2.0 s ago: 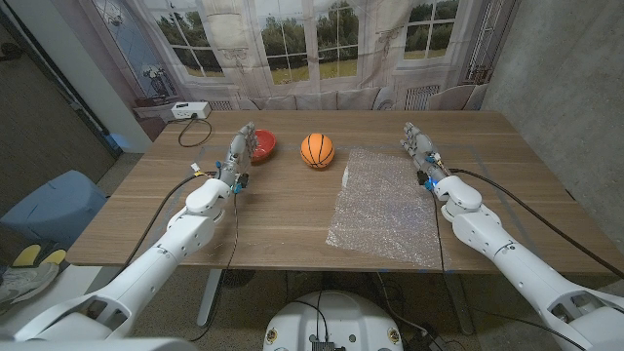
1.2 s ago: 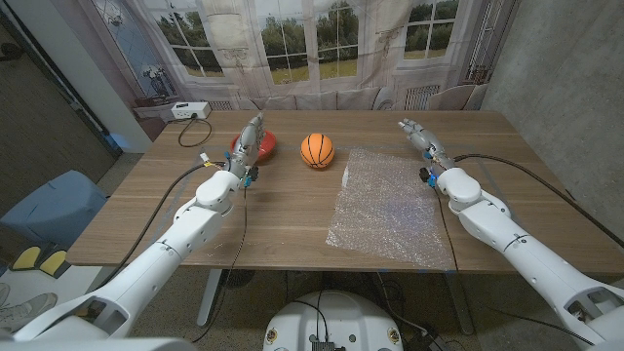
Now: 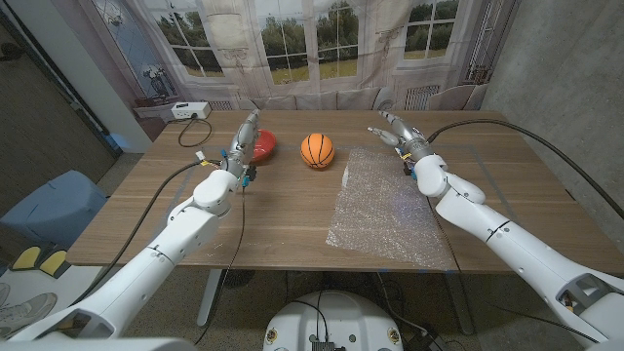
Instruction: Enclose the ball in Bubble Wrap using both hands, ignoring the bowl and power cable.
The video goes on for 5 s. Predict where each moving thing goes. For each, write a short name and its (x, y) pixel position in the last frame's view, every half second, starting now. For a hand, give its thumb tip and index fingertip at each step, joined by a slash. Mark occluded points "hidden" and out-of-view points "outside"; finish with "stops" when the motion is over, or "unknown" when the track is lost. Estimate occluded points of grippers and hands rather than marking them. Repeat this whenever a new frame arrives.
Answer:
clear bubble wrap sheet: (387, 207) (387, 207) (387, 207) (387, 207) (387, 207) (387, 207) (386, 207) (384, 203) (380, 195) (367, 190) (355, 186)
right robot hand: (369, 129)/(379, 112) (355, 136)/(366, 118) (352, 145)/(364, 127) (351, 153)/(362, 136) (352, 161)/(361, 145) (357, 162)/(363, 150) (362, 159)/(365, 152) (367, 148)/(369, 142) (371, 137)/(371, 131) (357, 131)/(357, 123) (343, 124)/(343, 116)

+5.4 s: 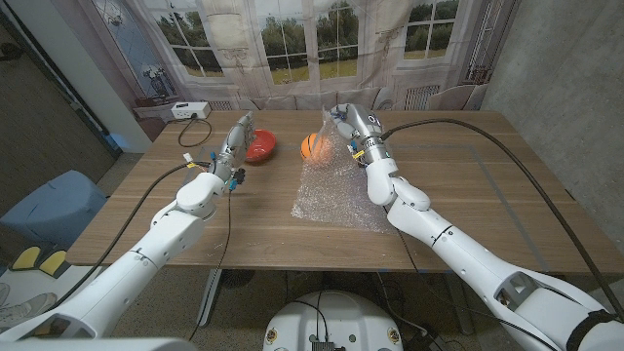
clear bubble wrap sheet: (344, 182) (332, 178) stops
right robot hand: (331, 118)/(332, 110) (316, 120)/(316, 112) (306, 126)/(307, 116) (300, 127)/(306, 115) (303, 114)/(313, 98) (310, 112)/(321, 94) (303, 129)/(312, 102) (300, 142)/(306, 111) (306, 147)/(304, 122) (311, 153)/(303, 132) (309, 154)/(300, 135)

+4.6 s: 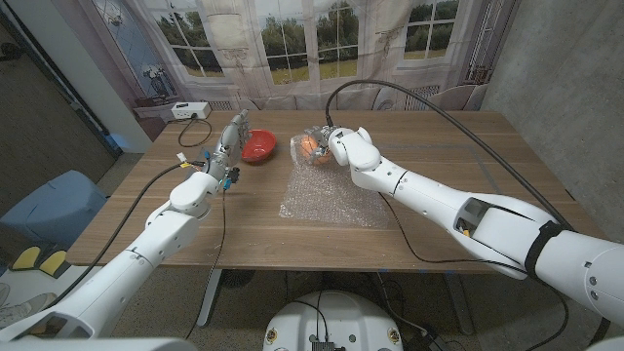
small orange basketball: (316, 148) (313, 148) (313, 148) (315, 147) (317, 141) (319, 132) (323, 120) (321, 108) (318, 95) (320, 98) (324, 104)
clear bubble wrap sheet: (330, 179) (327, 176) (327, 175) (327, 177) (326, 176) (326, 171) (327, 162) (322, 152) (319, 138) (323, 133) (328, 130)
left robot hand: (245, 111) (246, 112) (247, 111) (251, 110) (255, 111) (261, 113) (271, 119) (281, 122) (291, 127) (295, 126) (299, 124)
right robot hand: (312, 154)/(302, 135) (309, 154)/(300, 135) (308, 154)/(300, 135) (310, 154)/(303, 131) (312, 149)/(308, 122) (314, 141)/(313, 110) (318, 130)/(320, 98) (317, 121)/(321, 87) (315, 110)/(318, 73) (315, 112)/(320, 74) (316, 117)/(322, 78)

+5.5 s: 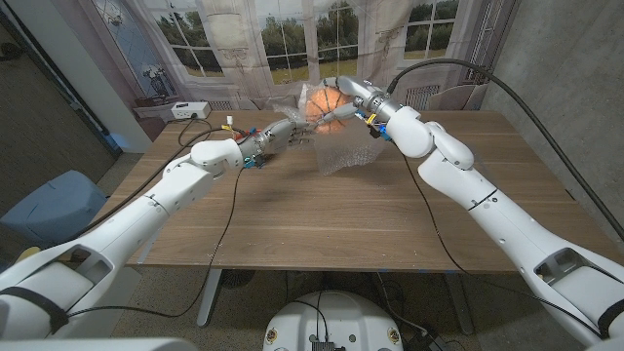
small orange basketball: (329, 110) (332, 114) (334, 124) (334, 142) (334, 160) (331, 169) (327, 174) (321, 176) (317, 176) stops
clear bubble wrap sheet: (333, 128) (341, 131) (345, 138) (344, 150) (343, 163) (339, 170) (334, 173) (329, 175) stops
left robot hand: (302, 122) (311, 126) (316, 125) (315, 116) (314, 107) (308, 92) (301, 72) (296, 67) (296, 70) stops
right robot hand: (316, 123)/(325, 82) (321, 127)/(327, 87) (324, 136)/(327, 98) (326, 153)/(325, 117) (328, 169)/(322, 137) (326, 178)/(318, 147) (321, 182)/(313, 151) (311, 184)/(307, 154) (293, 173)/(302, 154) (290, 162)/(296, 149) (290, 142)/(298, 133)

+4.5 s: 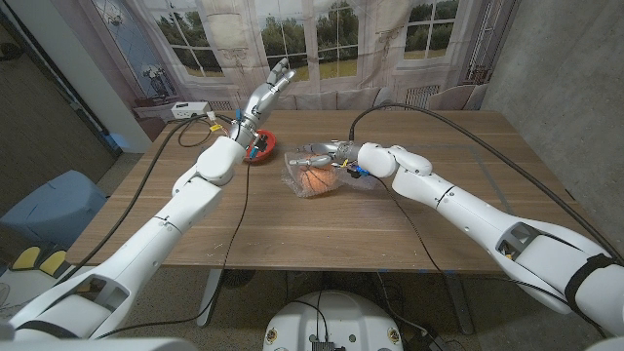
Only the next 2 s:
left robot hand: (294, 71) (292, 71) (288, 74) (278, 79) (268, 88)
right robot hand: (290, 162)/(296, 149) (290, 142)/(298, 133) (300, 116)/(307, 114) (319, 95)/(326, 99) (345, 80)/(339, 87)

